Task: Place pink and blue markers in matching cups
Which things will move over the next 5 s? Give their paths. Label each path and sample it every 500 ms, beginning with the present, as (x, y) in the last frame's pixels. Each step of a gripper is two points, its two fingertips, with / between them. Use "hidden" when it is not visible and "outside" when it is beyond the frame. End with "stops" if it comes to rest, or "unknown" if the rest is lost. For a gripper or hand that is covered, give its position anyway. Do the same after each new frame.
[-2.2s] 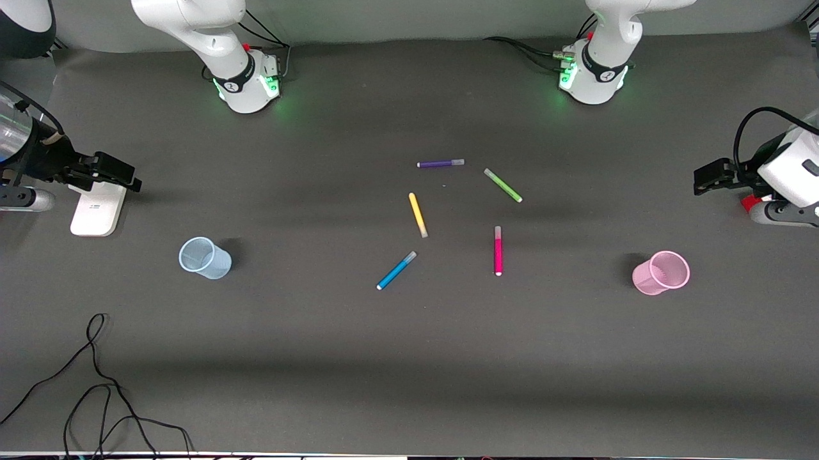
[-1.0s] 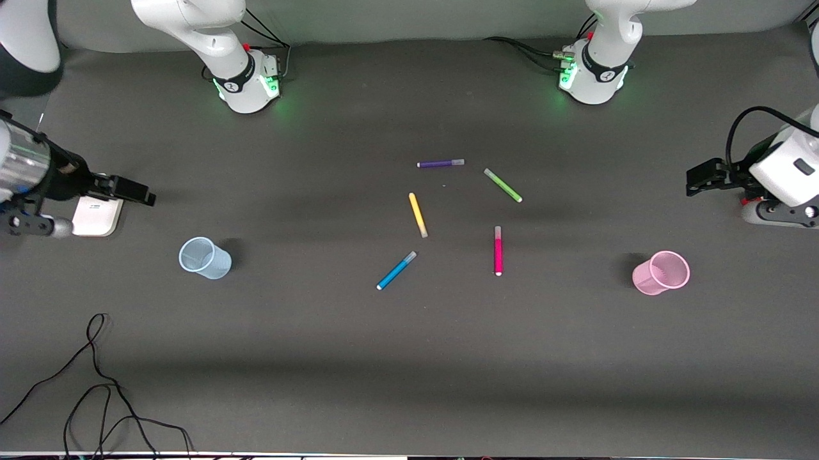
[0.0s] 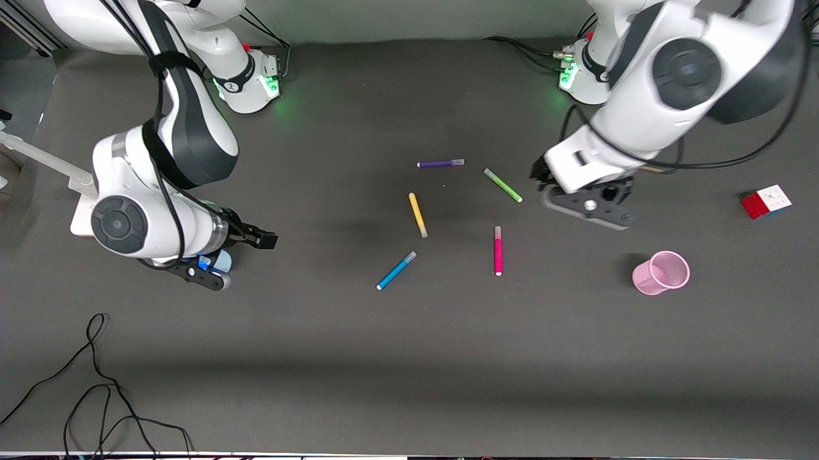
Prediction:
blue marker: (395, 271) (395, 271) (395, 271) (395, 271) (395, 271) (395, 271) (395, 271) (395, 271) (380, 272) (335, 270) (229, 261)
pink marker: (498, 250) (498, 250) (498, 250) (498, 250) (498, 250) (507, 251) (531, 252) (555, 253) (629, 250) (709, 245) (722, 241)
robot's left gripper: (543, 187)/(590, 202) (511, 206)/(553, 219) (496, 231)/(533, 241) (486, 236)/(519, 245) (484, 233)/(514, 241) (494, 237)/(504, 240) (504, 240)/(510, 241) (541, 241)/(548, 242) (626, 226)/(634, 227) (707, 229)/(716, 228) (715, 223)/(724, 223)
robot's right gripper: (233, 222)/(271, 237) (249, 235)/(284, 252) (264, 246)/(297, 265) (294, 255)/(321, 280) (328, 265)/(352, 292) (356, 262)/(379, 287) (369, 271)/(389, 292) (376, 279)/(387, 291) (379, 288)/(383, 293) (312, 283)/(316, 289) (192, 269)/(195, 276)

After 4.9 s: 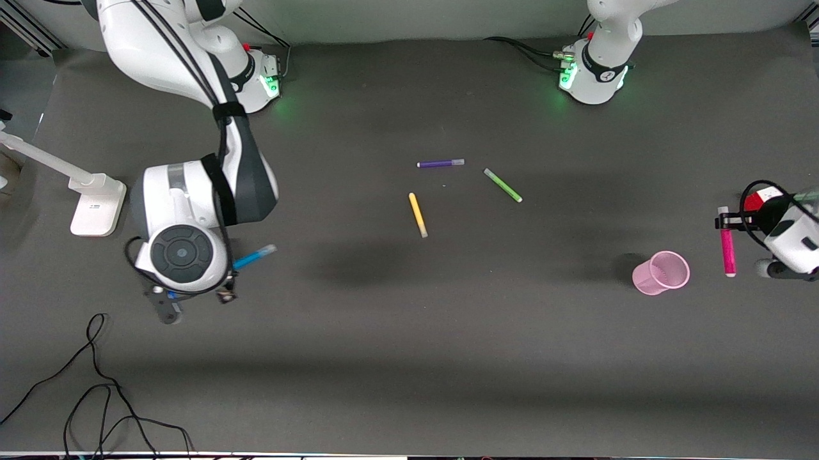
blue marker: (250, 258) (162, 271) (182, 264) (187, 254) (190, 255) (194, 259) stops
pink marker: (727, 241) (707, 239) (679, 238) (673, 241) (668, 254) (667, 266) stops
robot's left gripper: (718, 224)/(726, 224) (703, 222)/(711, 222) (677, 221)/(685, 222) (674, 225)/(681, 226) (670, 231)/(678, 232) (659, 236)/(695, 239) (684, 247)/(728, 247) (708, 231)/(759, 231) (703, 210)/(755, 209) (689, 205)/(742, 205) (689, 203)/(742, 203)
robot's right gripper: (215, 270)/(219, 277) (123, 275)/(125, 283) (148, 262)/(149, 269) (145, 257)/(146, 264) (148, 253)/(149, 261) (146, 243)/(151, 274) (97, 222)/(111, 262) (100, 210)/(125, 242) (101, 202)/(136, 223) (91, 181)/(131, 185) (106, 180)/(147, 178)

